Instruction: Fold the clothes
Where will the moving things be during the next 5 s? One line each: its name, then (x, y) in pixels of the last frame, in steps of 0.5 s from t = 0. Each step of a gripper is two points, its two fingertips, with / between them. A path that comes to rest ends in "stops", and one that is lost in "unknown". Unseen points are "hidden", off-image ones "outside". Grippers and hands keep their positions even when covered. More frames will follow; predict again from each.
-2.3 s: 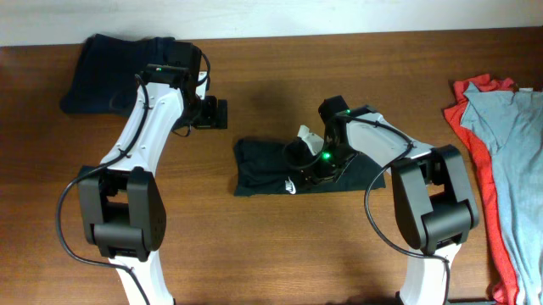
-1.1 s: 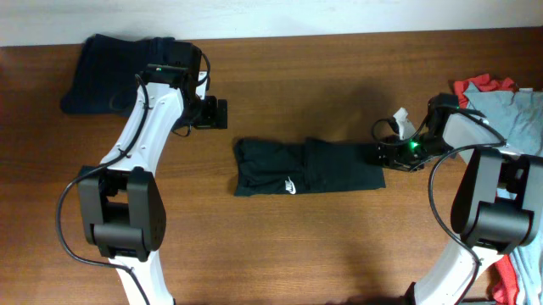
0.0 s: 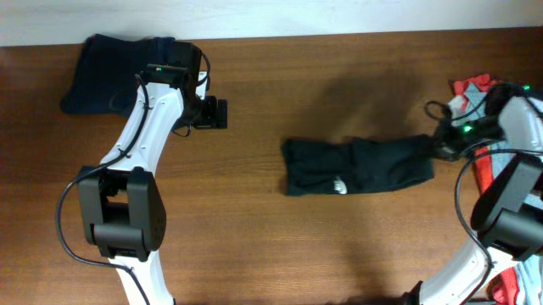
black shirt with white logo: (356, 166) (363, 164) (346, 164) (336, 167) stops
robot's right gripper: (420, 153)/(421, 153) (416, 142)/(417, 142) (371, 137)/(372, 137) (314, 162)/(317, 160) (292, 169)/(311, 160) (313, 160)/(313, 160) (303, 184)/(303, 184) (306, 147)/(306, 147) (306, 140)/(306, 140) (298, 151)/(298, 151) (338, 114)/(354, 114)

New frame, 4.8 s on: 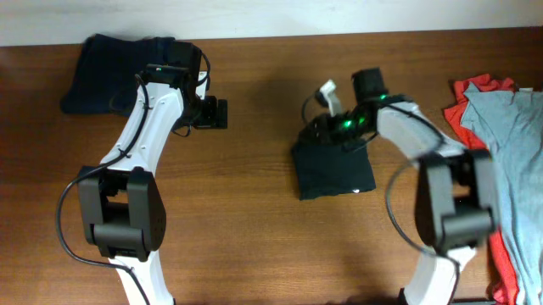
black shirt with white logo: (333, 168) (333, 168) (333, 168) (333, 168) (324, 158) (299, 135) (275, 111) (223, 80) (156, 52) (120, 59) (139, 45)
robot's left gripper: (184, 124)/(223, 122) (184, 124)/(223, 122) (191, 108)/(229, 106) (281, 127)/(317, 135) (287, 148)/(322, 156) (307, 155)/(309, 155) (280, 103)/(282, 103) (212, 69)/(215, 69) (139, 34)/(142, 33) (105, 48)/(107, 46) (127, 22)/(129, 20)
robot's right gripper: (300, 135)/(302, 135) (418, 120)/(457, 131) (446, 124)/(485, 140) stops

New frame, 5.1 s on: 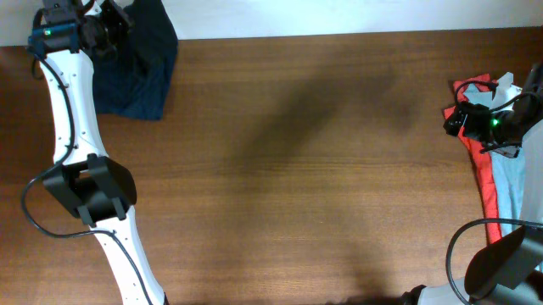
black shirt with white logo: (143, 41) (140, 49) (129, 63) (120, 72) (119, 73) (119, 74) (118, 74) (118, 75) (119, 75) stops
robot's left gripper: (131, 24)/(133, 22) (129, 37)/(130, 35) (110, 71)/(112, 69) (102, 87)/(103, 84) (77, 98)/(102, 71) (94, 60)/(94, 60) (117, 104)/(117, 104) (118, 74)/(118, 74) (133, 74)/(133, 74) (148, 85)/(148, 85) (164, 88)/(164, 88)

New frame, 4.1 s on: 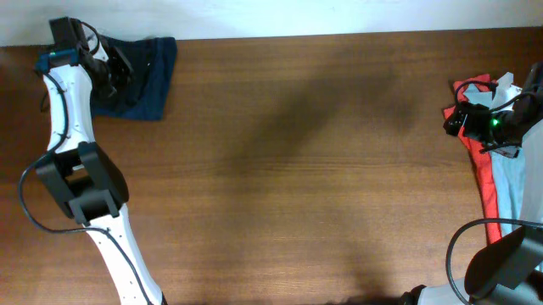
robot's left gripper: (136, 78)/(136, 78) (153, 87)/(153, 87) (166, 84)/(166, 84) (143, 34)/(143, 33) (127, 36)/(132, 31) (81, 40)/(133, 18) stops
robot's right gripper: (446, 125)/(485, 140) (446, 125)/(485, 140) (446, 125)/(485, 140) (446, 125)/(485, 140) (446, 125)/(485, 140) (446, 125)/(485, 140) (446, 125)/(485, 140) (446, 125)/(485, 140) (446, 125)/(485, 140) (446, 125)/(485, 140) (400, 115)/(454, 107)

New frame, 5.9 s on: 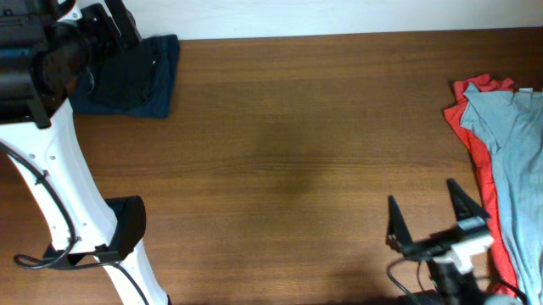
robot's left gripper: (80, 42)/(132, 19) (80, 42)/(132, 19) (80, 42)/(132, 19) (79, 42)/(132, 19) (82, 54)/(134, 32) (104, 189)/(156, 167) (140, 191)/(180, 175) (156, 212)/(192, 199) (157, 218)/(193, 206) (156, 221)/(192, 210) (148, 208)/(186, 199)
robot's right gripper: (394, 196)/(450, 180) (379, 180)/(425, 173) (379, 186)/(423, 182) stops

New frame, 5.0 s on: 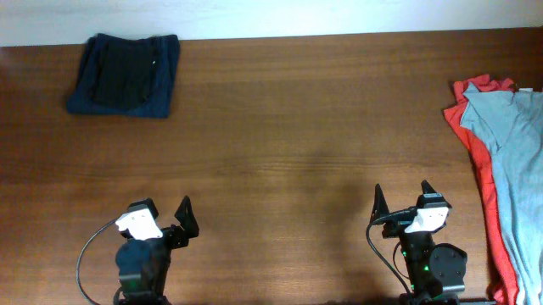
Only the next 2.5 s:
robot's left gripper: (148, 208)/(186, 199) (141, 197)/(181, 191) (147, 192)/(193, 195) stops

